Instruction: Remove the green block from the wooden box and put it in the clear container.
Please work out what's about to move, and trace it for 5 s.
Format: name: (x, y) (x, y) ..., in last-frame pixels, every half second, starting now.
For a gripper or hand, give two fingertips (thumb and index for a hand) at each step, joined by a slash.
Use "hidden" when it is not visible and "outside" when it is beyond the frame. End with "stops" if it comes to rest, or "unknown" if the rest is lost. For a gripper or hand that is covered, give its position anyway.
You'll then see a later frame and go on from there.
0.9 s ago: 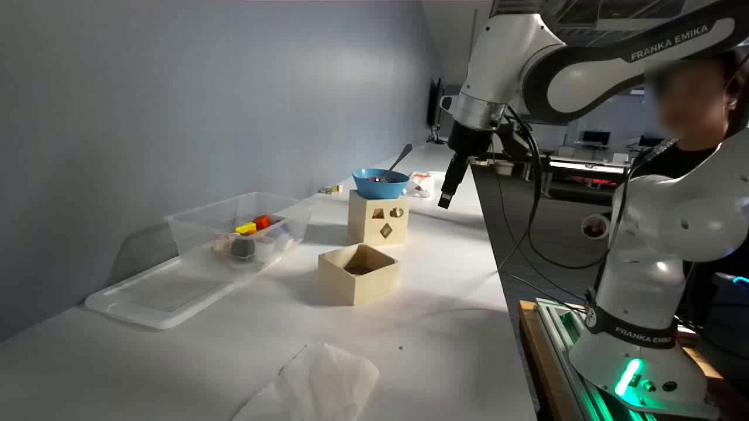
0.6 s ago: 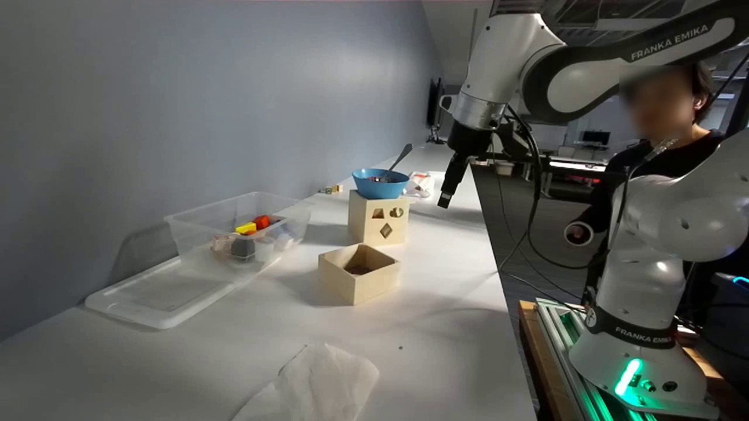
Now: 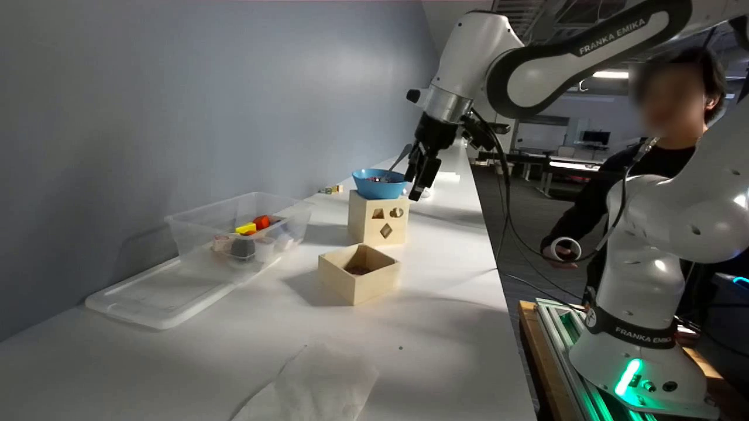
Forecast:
human hand: (563, 249)/(555, 260) (577, 250)/(569, 257) (583, 230)/(571, 237) (572, 243)/(561, 252) (585, 235)/(572, 244) (585, 245)/(573, 255) (585, 254)/(574, 264) (588, 255)/(575, 263) (590, 256)/(577, 263) (594, 251)/(582, 258) (599, 230)/(588, 239)
gripper: (409, 181)/(413, 198) (374, 202)/(390, 217) (373, 214)/(393, 228) (376, 230)/(404, 241) (353, 236)/(378, 248) (348, 249)/(374, 261) (341, 263)/(364, 274) (342, 273)/(360, 282) (341, 273)/(362, 283) (343, 273)/(362, 284) (346, 274)/(354, 279)

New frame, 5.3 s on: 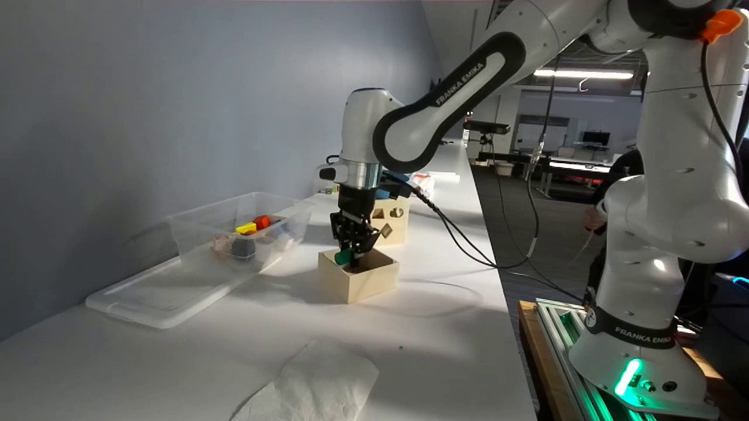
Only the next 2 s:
green block: (344, 257) (330, 198) (311, 207) (292, 221) (277, 232)
human hand: (599, 214)/(589, 223) (560, 221)/(546, 233) (556, 225)/(542, 237) (555, 229)/(540, 241) (555, 232)/(540, 243)
gripper: (345, 260)/(353, 266) (331, 204)/(338, 211) (310, 180)/(313, 187) (283, 178)/(286, 185) (267, 172)/(272, 185)

